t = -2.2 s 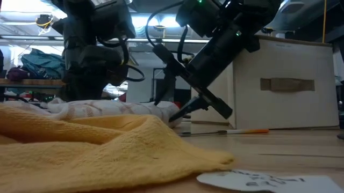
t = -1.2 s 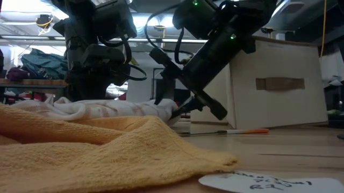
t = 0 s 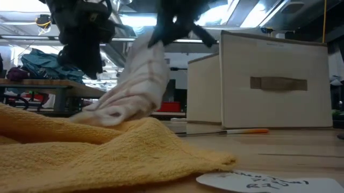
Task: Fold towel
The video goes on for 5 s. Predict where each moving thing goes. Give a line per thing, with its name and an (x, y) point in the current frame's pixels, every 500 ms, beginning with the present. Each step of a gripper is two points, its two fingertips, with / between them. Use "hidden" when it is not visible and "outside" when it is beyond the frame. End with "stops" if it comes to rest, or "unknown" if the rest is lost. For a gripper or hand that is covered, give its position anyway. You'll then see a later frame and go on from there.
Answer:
white checked towel: (132, 90) (177, 54) (242, 16) (327, 3) hidden hidden hidden hidden hidden hidden hidden
robot's left gripper: (95, 78)/(99, 72) (100, 73)/(104, 67) (100, 73)/(104, 67) (100, 73)/(105, 67) (100, 73)/(105, 67) (129, 35)/(133, 21) outside outside outside outside outside
robot's right gripper: (150, 50)/(151, 51) outside outside outside outside outside outside outside outside outside outside

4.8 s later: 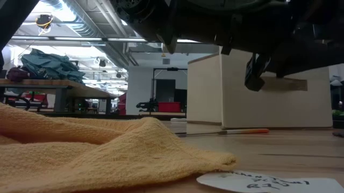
yellow towel: (97, 153) (97, 153) (97, 153) (97, 153) (97, 153) (97, 153) (97, 153) (97, 153) (97, 153) (97, 153) (90, 149)
robot's right gripper: outside outside outside outside outside outside outside outside/(289, 29) (198, 105)/(216, 123) (170, 132)/(195, 153) (130, 125)/(163, 157)

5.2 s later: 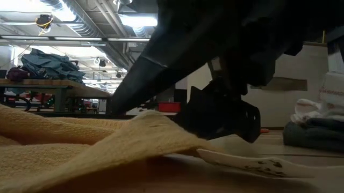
yellow towel: (86, 147) (81, 136) (79, 114) (89, 99) (99, 83) (99, 84) (98, 85) (94, 82) (121, 96) (139, 92) (136, 93)
robot's left gripper: outside outside outside (162, 19)/(165, 13) (145, 61)/(144, 57) (116, 105)/(113, 107) (96, 122)/(95, 122) (94, 75)/(94, 75) (119, 2)/(119, 2) outside outside
robot's right gripper: (122, 128)/(159, 166) (138, 145)/(145, 151) (172, 70)/(172, 71) (213, 19)/(213, 21) (222, 23)/(222, 25) (222, 20)/(222, 22) (219, 22)/(219, 23) (203, 3)/(203, 4) outside outside outside

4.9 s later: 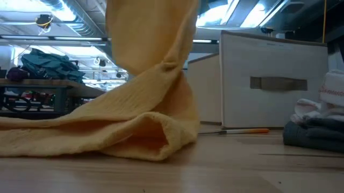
yellow towel: (134, 94) (143, 91) (149, 90) (153, 89) (156, 88) (161, 87) (166, 88) stops
robot's left gripper: outside outside (131, 22)/(131, 21) (137, 39)/(139, 38) (160, 44)/(162, 45) outside outside outside outside outside outside

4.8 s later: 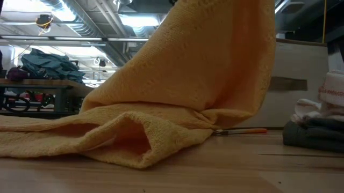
yellow towel: (164, 88) (166, 88) (176, 88) (181, 88) (177, 87) (180, 85) (183, 84) stops
robot's left gripper: outside outside outside outside outside outside (243, 18)/(240, 12) (196, 88)/(193, 87) (190, 92)/(185, 92) (218, 68)/(214, 69) (214, 74)/(213, 73)

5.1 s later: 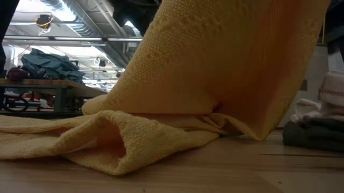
yellow towel: (184, 84) (184, 84) (184, 84) (174, 86) (164, 87) (153, 88) (141, 91) (134, 105) (110, 105) (126, 83) (142, 61)
robot's left gripper: (214, 74)/(213, 74) (213, 78)/(211, 80) (204, 86)/(192, 88) (193, 104)/(180, 107) (167, 117)/(151, 117) (151, 118)/(148, 118) (137, 117)/(137, 116) (117, 54)/(117, 54) (112, 2)/(112, 2) outside outside
robot's right gripper: outside outside outside outside outside outside outside outside (200, 3)/(200, 3) outside outside

